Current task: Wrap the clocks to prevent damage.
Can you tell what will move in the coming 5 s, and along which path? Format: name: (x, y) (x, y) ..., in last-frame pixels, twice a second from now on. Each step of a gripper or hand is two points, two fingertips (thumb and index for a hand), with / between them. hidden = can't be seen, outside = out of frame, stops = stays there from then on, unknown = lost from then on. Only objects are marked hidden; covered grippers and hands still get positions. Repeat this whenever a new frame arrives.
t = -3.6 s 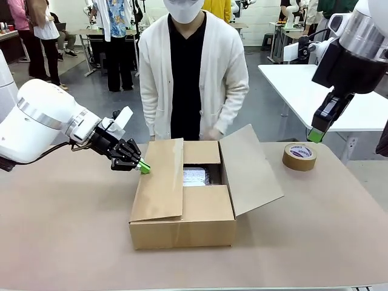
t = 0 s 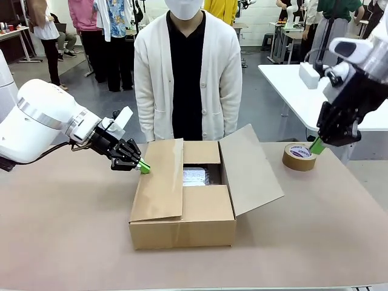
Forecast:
brown cardboard box: (192, 191) (192, 191) (192, 191) (192, 191) (192, 191) (188, 192) (184, 192) stops
brown packing tape roll: (299, 157) (299, 157) (299, 157) (299, 157) (299, 157) (299, 157) (299, 157) (299, 157) (299, 157) (299, 157) (259, 130)
hand on the right: outside outside outside outside outside outside outside outside (224, 139)/(228, 143) (273, 138)/(279, 144) (255, 120)/(259, 131)
robot's right gripper: (314, 152)/(314, 152) (299, 181)/(299, 181) (297, 180)/(297, 181) (267, 181)/(267, 181) (257, 176)/(257, 176) (245, 173)/(245, 173) (230, 174)/(230, 174) (220, 175)/(220, 176) stops

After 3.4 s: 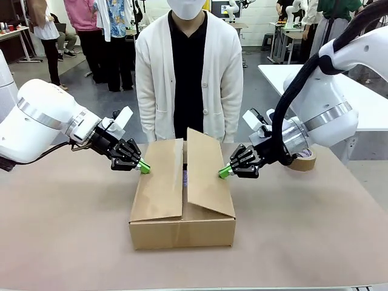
brown packing tape roll: (299, 157) (299, 157) (299, 157) (269, 137) (220, 112) (193, 102) (182, 101) (179, 104) (182, 107) (183, 112) (182, 125)
hand on the left: outside outside outside (166, 137)/(161, 144) (184, 109)/(180, 118) (186, 98)/(188, 107) (163, 95)/(171, 108) (158, 91)/(166, 106) (167, 95)/(174, 107) (174, 100)/(179, 109) (177, 119)/(180, 127)
hand on the right: outside (224, 144)/(227, 149) (260, 138)/(267, 142) (262, 125)/(267, 135) (220, 99)/(222, 110) (196, 84)/(202, 93) (194, 92)/(190, 97) (192, 99)/(185, 104) (188, 99)/(186, 106) (187, 99)/(187, 106) (186, 109)/(189, 117)

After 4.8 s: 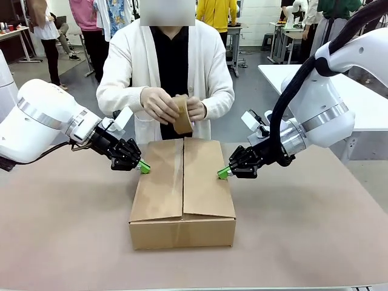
brown packing tape roll: (182, 115) (183, 141) (182, 140) (182, 142) (182, 148) (182, 153) (182, 156) (182, 157) (182, 155) (181, 153) (182, 143)
hand on the left: (176, 104)/(179, 112) (179, 142)/(181, 149) (180, 147)/(178, 158) (181, 160)/(177, 173) (180, 186)/(180, 195) (180, 208)/(181, 215) (182, 216)/(182, 225) (184, 219)/(184, 230) (188, 216)/(186, 230) (192, 213)/(187, 229) (196, 210)/(189, 229)
hand on the right: (189, 99)/(186, 104) (182, 124)/(192, 135) (183, 120)/(191, 133) (183, 122)/(190, 135) (182, 131)/(192, 144) (182, 139)/(192, 151) (182, 144)/(190, 153) (182, 146)/(188, 152) (180, 141)/(188, 149) (179, 136)/(187, 145) (179, 127)/(188, 137)

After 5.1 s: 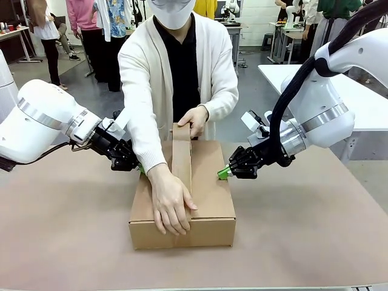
brown packing tape roll: (182, 139) (182, 128) (181, 124) (183, 126) (182, 132) (183, 137) (184, 140) (199, 140) (224, 137) hidden (311, 156)
hand on the left: (196, 209)/(189, 229) (198, 208)/(189, 229) (198, 207)/(189, 229) (198, 207)/(189, 229) (198, 208)/(189, 229) (198, 209)/(189, 229) (202, 199)/(190, 222) (198, 182)/(191, 201) (190, 160)/(190, 171) (180, 141)/(187, 147) (176, 140)/(181, 146)
hand on the right: (179, 124)/(189, 134) (181, 113)/(185, 122) (181, 110)/(187, 119) (183, 116)/(187, 121) (181, 123)/(186, 127) (183, 132)/(188, 135) (184, 135)/(189, 138) (197, 134)/(203, 138) (219, 131)/(226, 136) (260, 126)/(269, 132) (287, 140)/(295, 146)

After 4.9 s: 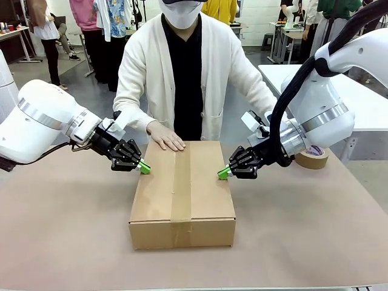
brown cardboard box: (182, 195) (182, 195) (182, 195) (182, 195) (182, 195) (182, 195) (182, 193) (178, 163) (179, 137) (219, 122) (269, 99)
hand on the left: (179, 139)/(185, 146) (162, 142)/(164, 148) (146, 144)/(144, 150) (145, 145)/(142, 151) (146, 141)/(141, 148) (146, 132)/(142, 147) (147, 147)/(143, 161) (150, 122)/(144, 135) (152, 105)/(145, 117) (176, 96)/(176, 110) (227, 86)/(238, 98)
hand on the right: (295, 140)/(304, 145) (256, 142)/(262, 147) (217, 143)/(220, 149) (212, 144)/(215, 149) (210, 139)/(216, 145) (224, 137)/(232, 156) (219, 144)/(225, 160) (212, 122)/(220, 135) (208, 104)/(216, 116) (223, 92)/(232, 102) (247, 78)/(258, 85)
robot's left gripper: (149, 172)/(149, 171) (149, 171)/(149, 171) (149, 171)/(149, 171) (149, 171)/(149, 171) (139, 150)/(139, 150) (112, 93)/(112, 93) (106, 86)/(106, 86) (107, 87)/(107, 87) (107, 87)/(107, 86) (98, 85)/(108, 76) (95, 83)/(107, 72)
robot's right gripper: (219, 176)/(219, 177) (219, 176)/(219, 177) (219, 176)/(219, 177) (219, 176)/(219, 177) (226, 158)/(226, 158) (242, 89)/(242, 89) (246, 79)/(246, 79) (246, 78)/(246, 78) (246, 78)/(246, 78) (250, 66)/(253, 82) (250, 71)/(253, 86)

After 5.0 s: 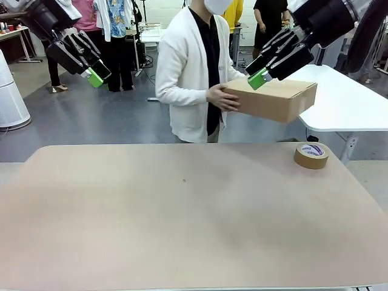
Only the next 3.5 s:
brown cardboard box: (269, 99) (292, 86) (317, 87) (337, 89) (342, 93) stops
hand on the left: (227, 86)/(238, 98) (269, 87)/(281, 90) (297, 85)/(310, 91) (320, 85)/(333, 93) (328, 88)/(340, 97) (329, 92)/(340, 100) stops
hand on the right: (247, 78)/(258, 85) (256, 73)/(267, 78) (281, 73)/(292, 78) (300, 74)/(311, 78) (307, 75)/(315, 80) stops
robot's left gripper: (95, 83)/(107, 72) (94, 85)/(107, 73) (94, 84)/(106, 73) (95, 84)/(107, 73) (51, 52)/(68, 40) (10, 76)/(27, 71) outside/(10, 77) outside/(10, 80)
robot's right gripper: (250, 71)/(253, 86) (250, 73)/(254, 89) (253, 75)/(256, 92) (253, 75)/(257, 92) (286, 63)/(306, 77) (324, 80)/(342, 98) (342, 87)/(356, 105) (340, 94)/(353, 110)

